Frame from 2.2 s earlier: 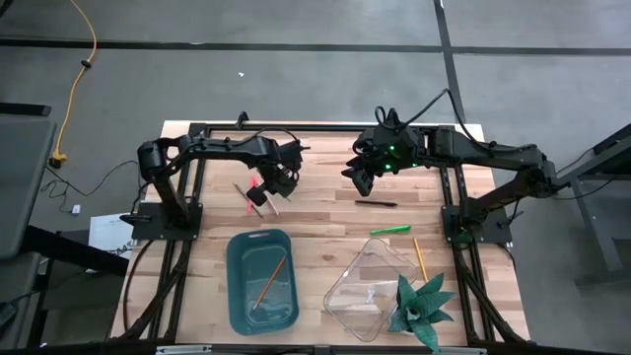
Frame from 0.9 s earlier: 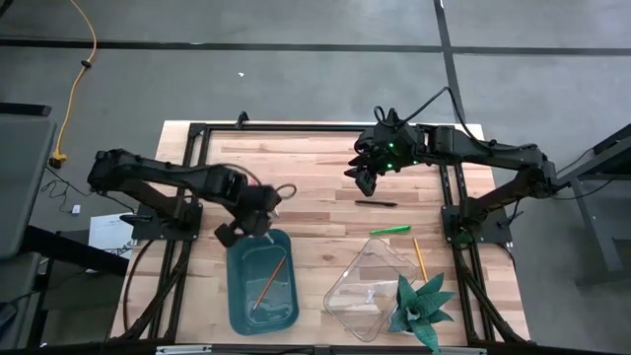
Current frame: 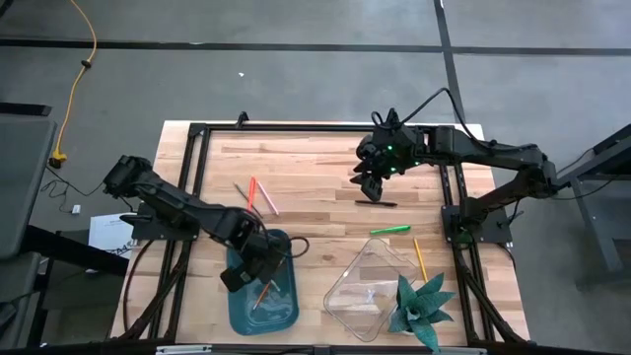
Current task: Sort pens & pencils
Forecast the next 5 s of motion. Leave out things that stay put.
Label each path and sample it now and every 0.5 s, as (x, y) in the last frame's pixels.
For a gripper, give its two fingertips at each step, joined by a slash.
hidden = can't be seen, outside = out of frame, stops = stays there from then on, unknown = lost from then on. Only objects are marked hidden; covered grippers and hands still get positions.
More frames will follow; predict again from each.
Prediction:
robot's left gripper: (267, 276)/(266, 276) (267, 274)/(264, 277) (276, 236)/(270, 243) (253, 187)/(248, 194) (245, 196)/(240, 202) (244, 200)/(241, 202) (240, 190)/(238, 194) (245, 189)/(242, 192) (245, 193)/(243, 195) stops

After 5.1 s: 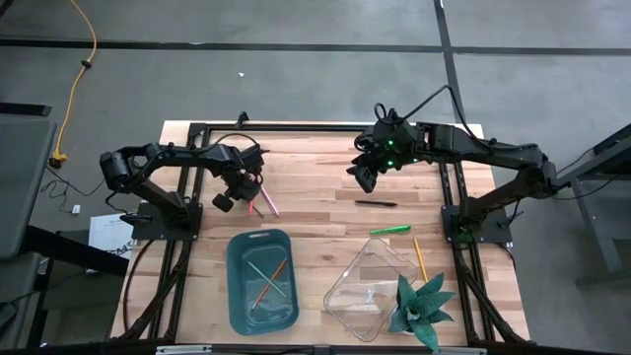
dark gray pencil: (248, 200) (258, 193) (259, 194) (272, 184) (289, 167) (309, 153) (322, 139) (328, 149) (329, 152) (331, 158) (332, 157)
orange-red pen: (251, 195) (266, 184) stops
light pink pencil: (267, 197) (288, 183) (293, 179) stops
robot's left gripper: (245, 194)/(243, 196) (253, 189)/(252, 189) (253, 191)/(253, 192) (265, 181)/(265, 181) (281, 166)/(280, 167) (305, 155)/(305, 156) (318, 140)/(317, 141) (324, 155)/(324, 156) (325, 159)/(325, 160) stops
robot's right gripper: (347, 171)/(351, 164) (347, 171)/(351, 164) (347, 171)/(351, 164) (347, 171)/(351, 163) (345, 171)/(349, 163) (337, 165)/(339, 155) (338, 151)/(339, 141) (337, 154)/(337, 143) (336, 157)/(335, 146) (335, 161)/(334, 149) (334, 157)/(334, 152)

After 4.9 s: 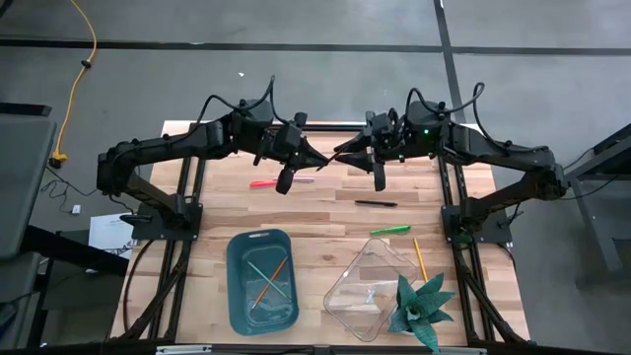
dark gray pencil: (332, 158) (332, 156) (331, 158) (334, 162) (351, 196) (373, 237) (367, 269) hidden hidden (365, 295) (362, 304)
robot's left gripper: (328, 163)/(328, 164) (329, 162)/(329, 164) (328, 165)/(328, 166) (327, 158)/(324, 170) (295, 137)/(294, 146) (290, 156)/(290, 163) (276, 194)/(275, 201) (250, 199)/(250, 205) (249, 197)/(249, 203) (248, 193)/(248, 198) (251, 174)/(252, 177)
robot's right gripper: (334, 158)/(334, 152) (334, 155)/(334, 154) (334, 155)/(334, 155) (335, 157)/(335, 157) (351, 190)/(351, 190) (371, 234)/(371, 234) (361, 268)/(361, 268) (372, 279)/(372, 279) (374, 284)/(372, 278) (330, 259)/(328, 253) (343, 185)/(343, 179)

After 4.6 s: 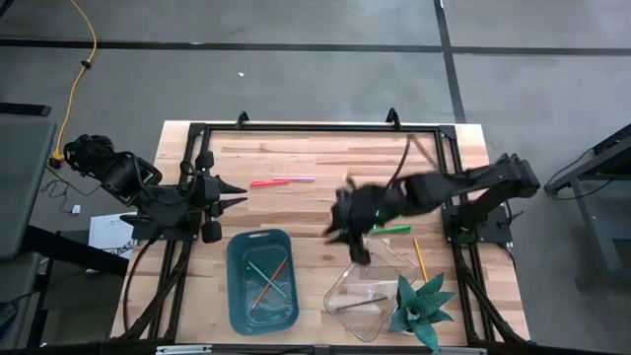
robot's left gripper: (248, 192)/(248, 197) (254, 170)/(255, 173) (279, 176)/(280, 178) (279, 188)/(279, 190) (278, 191)/(278, 193) (278, 191)/(278, 193) (278, 190)/(278, 192) (278, 190)/(278, 192) (278, 190)/(278, 192) (278, 192)/(279, 194) (285, 199)/(284, 201)
robot's right gripper: (324, 241)/(323, 234) (349, 185)/(349, 180) (365, 197)/(365, 193) (372, 205)/(374, 202) (378, 210)/(380, 207) (379, 208)/(381, 204) (382, 209)/(383, 205) (381, 212)/(382, 208) (371, 207)/(372, 203) (342, 193)/(342, 188) (357, 235)/(355, 230)

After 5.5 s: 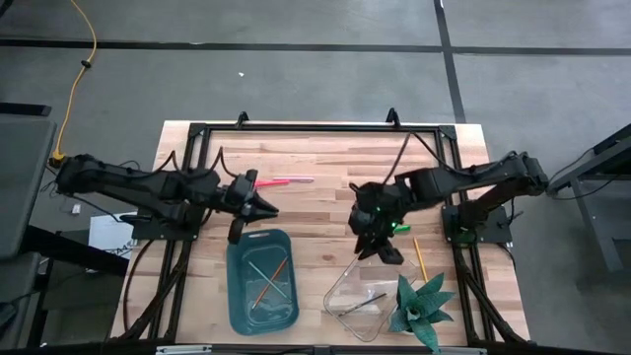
robot's left gripper: (279, 213)/(278, 216) (269, 240)/(268, 243) (265, 244)/(264, 247) stops
robot's right gripper: (359, 260)/(356, 254) (359, 278)/(358, 272) (354, 283)/(352, 276) (361, 298)/(359, 292) (365, 304)/(362, 298) (361, 307)/(358, 300) (360, 307)/(357, 301) (355, 308)/(352, 302) (353, 309)/(351, 302) (356, 295)/(354, 289) (361, 285)/(359, 279)

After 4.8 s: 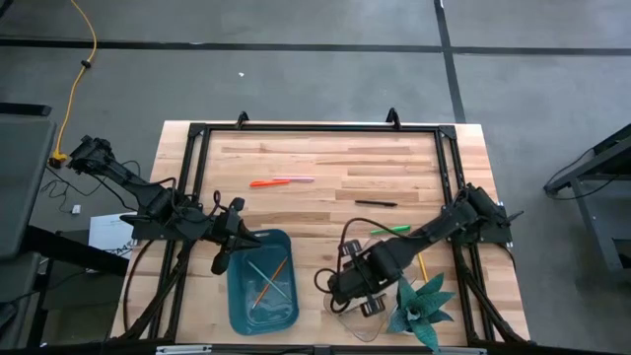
robot's right gripper: (353, 285)/(351, 279) (365, 283)/(363, 277) (370, 302)/(369, 298) (368, 308)/(366, 304) (366, 311)/(364, 306) (366, 310)/(364, 306) (365, 309)/(363, 304) (366, 309)/(365, 305) (364, 305)/(363, 301) (363, 303)/(363, 303) (360, 301)/(360, 301)

